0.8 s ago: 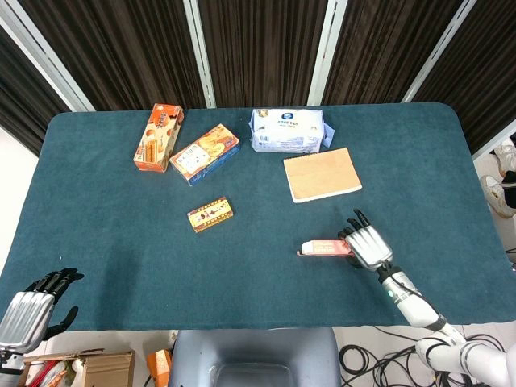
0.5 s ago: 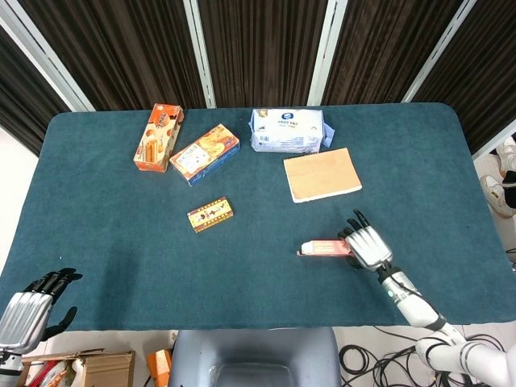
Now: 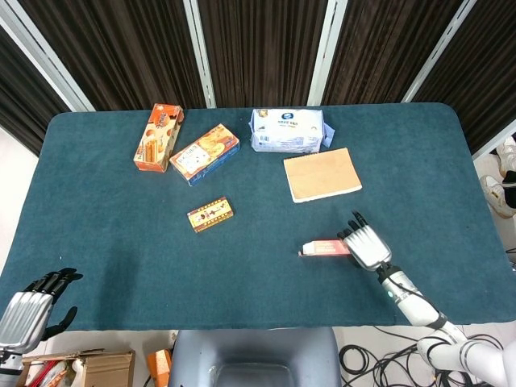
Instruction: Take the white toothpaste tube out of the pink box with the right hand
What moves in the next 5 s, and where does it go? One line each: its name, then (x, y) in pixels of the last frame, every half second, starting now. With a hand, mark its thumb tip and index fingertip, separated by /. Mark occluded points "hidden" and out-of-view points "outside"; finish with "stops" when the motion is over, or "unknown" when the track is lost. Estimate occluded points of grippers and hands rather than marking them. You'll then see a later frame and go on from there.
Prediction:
pink toothpaste box: (341, 248) (341, 241) (339, 229) (337, 218) (334, 217) (341, 211) (363, 199) (360, 222) (346, 250) (343, 256) (343, 256)
white toothpaste tube: hidden hidden hidden hidden hidden (314, 227) (294, 224) (281, 222) stops
right robot hand: (350, 255)/(339, 235) (346, 246)/(334, 230) (348, 233)/(327, 223) (349, 223)/(321, 216) (348, 222)/(317, 214) (353, 215)/(326, 209) (372, 208)/(354, 193) (369, 232)/(359, 211) (356, 256)/(346, 237) (362, 264)/(351, 231) (383, 269)/(377, 221)

